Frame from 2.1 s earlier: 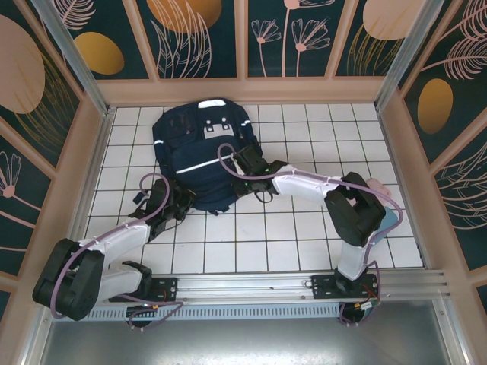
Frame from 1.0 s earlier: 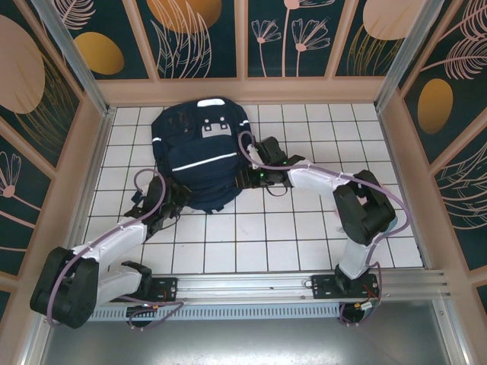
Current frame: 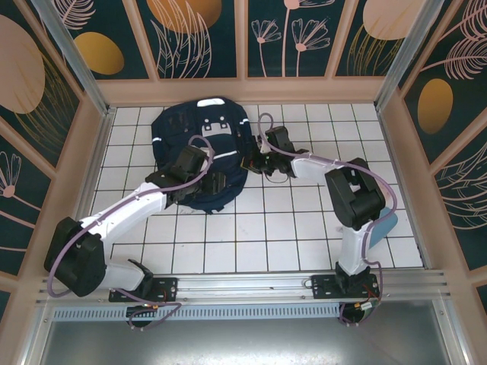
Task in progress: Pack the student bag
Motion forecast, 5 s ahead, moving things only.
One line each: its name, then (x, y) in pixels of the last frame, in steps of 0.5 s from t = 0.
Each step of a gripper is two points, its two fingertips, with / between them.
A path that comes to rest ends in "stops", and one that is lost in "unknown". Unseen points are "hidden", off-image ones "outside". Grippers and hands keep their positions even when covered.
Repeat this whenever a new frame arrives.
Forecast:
left gripper: (225, 176)/(224, 189) (222, 180)/(220, 189) (218, 184)/(216, 188) (217, 184)/(215, 188) (216, 185)/(213, 189) (215, 185)/(213, 189) (215, 184)/(213, 188) (215, 184)/(213, 188) (214, 184)/(212, 187) (213, 185)/(211, 189) (223, 184)/(217, 193)
right gripper: (243, 160)/(241, 167) (242, 154)/(240, 160) (240, 148)/(239, 154) (243, 160)/(243, 167) (245, 172)/(247, 180) (234, 176)/(237, 184) (231, 177)/(234, 185) (233, 177)/(236, 185) (245, 167)/(248, 176) (253, 155)/(256, 163) (258, 155)/(259, 165)

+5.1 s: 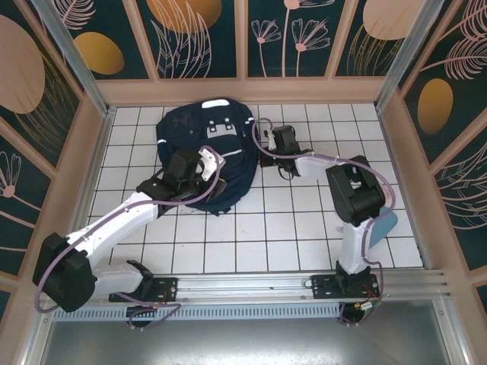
navy blue backpack: (208, 154) (218, 159) (218, 159) (218, 159) (218, 159) (218, 159) (218, 159) (218, 159) (218, 159) (218, 159) (221, 165)
left gripper: (225, 183)/(219, 194) (235, 176)/(230, 189) (231, 171)/(227, 184) (227, 165)/(224, 179) (226, 164)/(224, 178) (226, 164)/(224, 179) (228, 166)/(225, 181) (229, 170)/(226, 184) stops
right gripper: (259, 156)/(260, 166) (279, 160)/(279, 174) (265, 147)/(265, 160) (252, 135)/(252, 145) (248, 133)/(249, 143) (247, 134)/(248, 144) (249, 137)/(251, 148) (251, 138)/(252, 150) (247, 133)/(248, 145) (247, 134)/(248, 145) (250, 147)/(252, 157)

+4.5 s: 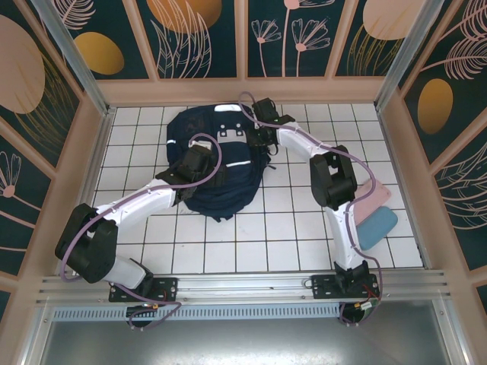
navy blue backpack: (218, 159) (221, 165) (223, 170) (225, 176) (227, 173) (230, 170) (231, 170) stops
left gripper: (227, 170)/(224, 185) (230, 171)/(228, 184) (233, 171)/(231, 183) (237, 172)/(234, 182) (239, 167)/(237, 178) (242, 162)/(239, 173) (243, 166)/(241, 178) (242, 180)/(242, 194) (245, 195)/(245, 207) (245, 203)/(246, 213) (244, 200)/(245, 209)
right gripper: (247, 134)/(248, 145) (250, 147)/(252, 157) (254, 160)/(256, 170) (257, 173)/(259, 182) (256, 174)/(259, 184) (245, 190)/(248, 200) (251, 185)/(252, 195) (265, 172)/(263, 178) (264, 172)/(263, 177) (266, 169)/(264, 175) (270, 165)/(269, 170)

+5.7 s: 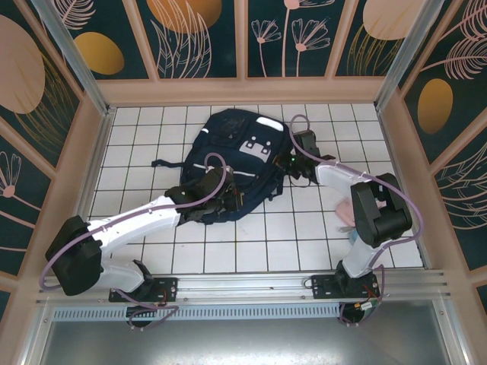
navy blue backpack: (235, 163) (240, 164) (244, 165) (249, 165) (249, 165) (250, 165) (252, 165) (256, 160) (256, 155) (253, 152) (240, 157)
left gripper: (242, 195)/(243, 203) (243, 195)/(243, 203) (245, 194)/(244, 203) (246, 194)/(244, 202) (247, 195)/(246, 204) (244, 195)/(243, 204) (236, 195)/(234, 204) (222, 181)/(220, 189) (220, 173)/(218, 180) (214, 166)/(212, 173) (205, 165)/(206, 177)
right gripper: (276, 158)/(275, 163) (273, 162)/(275, 172) (270, 166)/(275, 180) (266, 170)/(275, 189) (269, 172)/(278, 191) (273, 172)/(279, 187) (277, 169)/(282, 180) (287, 158)/(291, 166) (287, 155)/(290, 162) (284, 156)/(288, 161) (298, 144)/(298, 152)

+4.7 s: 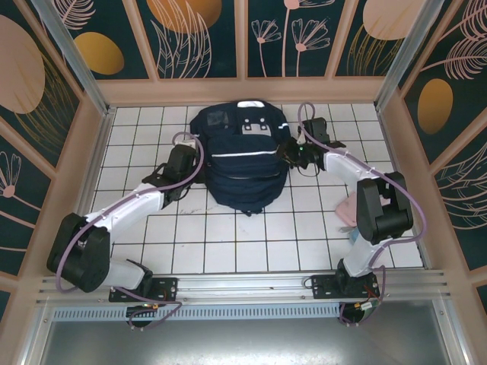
pink pencil case: (364, 202) (364, 202) (364, 202) (347, 188) (322, 178) (318, 178) (320, 186) (320, 188) (317, 185) (315, 183) (314, 181)
left gripper: (206, 172)/(205, 179) (205, 160)/(207, 176) (208, 157)/(211, 173) (217, 153)/(219, 170) (237, 155)/(238, 169) (246, 154)/(246, 169) (258, 153)/(258, 168) (294, 166)/(294, 179) (304, 176)/(303, 187) (302, 179)/(302, 190) (300, 179)/(299, 190)
right gripper: (277, 151)/(282, 159) (312, 139)/(309, 148) (345, 176)/(342, 182) (329, 174)/(326, 180) (306, 169)/(303, 178) (294, 168)/(290, 176) (292, 175)/(289, 184) (322, 177)/(319, 184) (323, 175)/(320, 183) (316, 177)/(321, 188) (312, 179)/(322, 192)

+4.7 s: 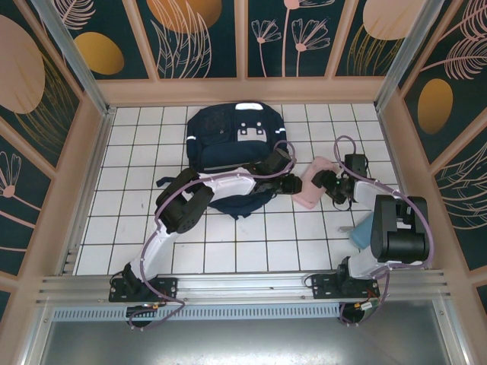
pink pencil case: (315, 182) (314, 179) (304, 171) (305, 170) (315, 163) (317, 162) (316, 161) (311, 162) (283, 168) (255, 169) (237, 154)
left gripper: (301, 180)/(301, 191) (298, 179)/(298, 189) (293, 182)/(292, 192) (294, 182)/(293, 192) (299, 161)/(298, 174) (265, 186)/(255, 191) (254, 183)/(248, 189) (252, 177)/(247, 182) (247, 160)/(244, 164) (244, 160)/(240, 164) (240, 160)/(236, 164)
right gripper: (313, 179)/(322, 191) (311, 179)/(322, 193) (307, 174)/(317, 189) (305, 177)/(313, 187) (312, 172)/(317, 181) (314, 171)/(317, 180) (313, 171)/(317, 180) (310, 172)/(313, 181) (286, 175)/(290, 183) (260, 175)/(264, 182) (246, 163)/(250, 171)

